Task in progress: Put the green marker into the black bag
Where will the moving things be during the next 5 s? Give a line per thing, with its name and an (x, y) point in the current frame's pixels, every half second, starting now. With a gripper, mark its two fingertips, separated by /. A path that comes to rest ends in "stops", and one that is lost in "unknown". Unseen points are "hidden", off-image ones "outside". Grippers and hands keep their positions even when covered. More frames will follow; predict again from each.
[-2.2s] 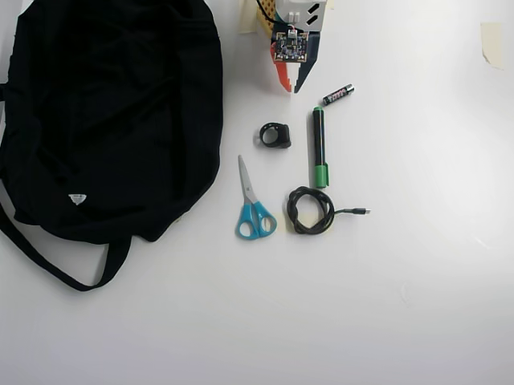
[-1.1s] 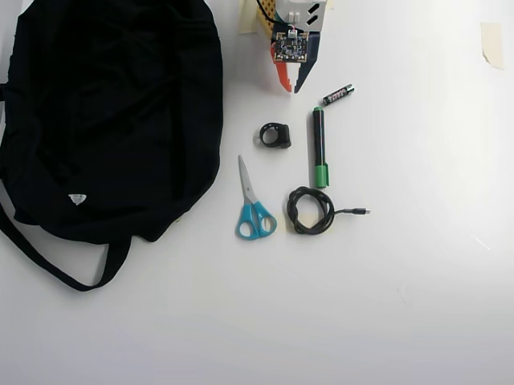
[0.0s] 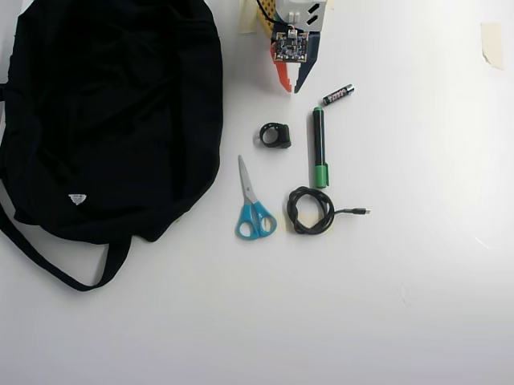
gripper: (302, 93)/(302, 93) (304, 103)/(304, 103) (320, 122)/(320, 122) (340, 141)/(340, 141) (335, 188)/(335, 188) (343, 195)/(343, 195) (355, 194)/(354, 194) (342, 146)/(342, 146) (353, 109)/(353, 109) (349, 97)/(349, 97) (354, 96)/(343, 105)

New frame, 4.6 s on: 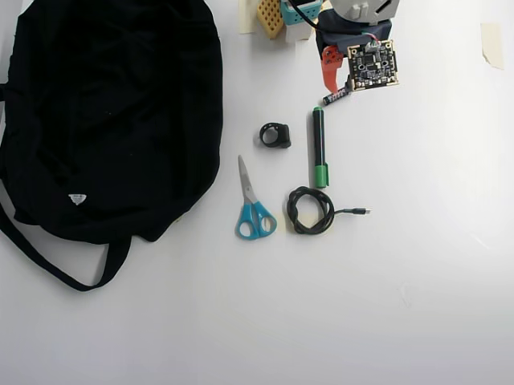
gripper: (349, 98)/(346, 100) (353, 95)/(342, 104) (356, 112)/(346, 121) (353, 123)/(344, 131) (339, 129)/(329, 137) (335, 126)/(322, 136) (336, 128)/(322, 138) (338, 144)/(324, 155) (338, 145)/(324, 156) (336, 140)/(322, 150) (335, 138)/(331, 141)

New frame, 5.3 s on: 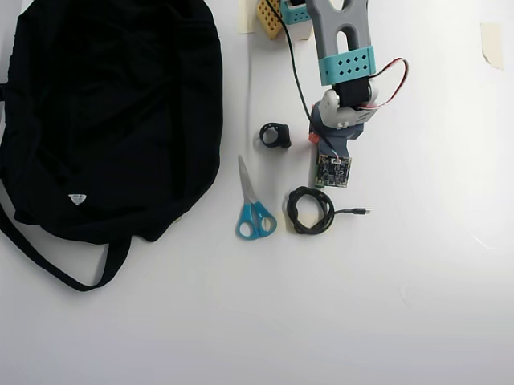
green marker: (323, 147) (328, 135) (330, 122) (329, 112) (316, 103) (253, 96) (192, 78) (162, 79) (133, 79) (121, 79) (121, 79)
gripper: (335, 138)/(331, 141) (340, 129)/(335, 132) (346, 121)/(341, 124) (346, 109)/(341, 113) (333, 105)/(328, 108) (280, 109)/(274, 111) (218, 95)/(212, 93) (142, 96)/(137, 92) (239, 130)/(224, 131) (303, 77)/(303, 77) (319, 69)/(319, 69)

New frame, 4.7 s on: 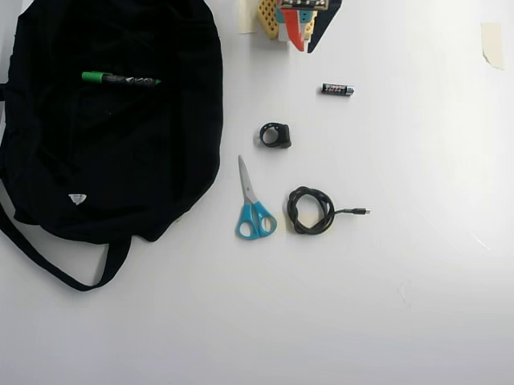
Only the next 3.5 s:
gripper: (311, 66)/(311, 66) (319, 76)/(319, 76) (314, 84)/(314, 84) (313, 89)/(313, 89) (310, 93)/(310, 93) stops

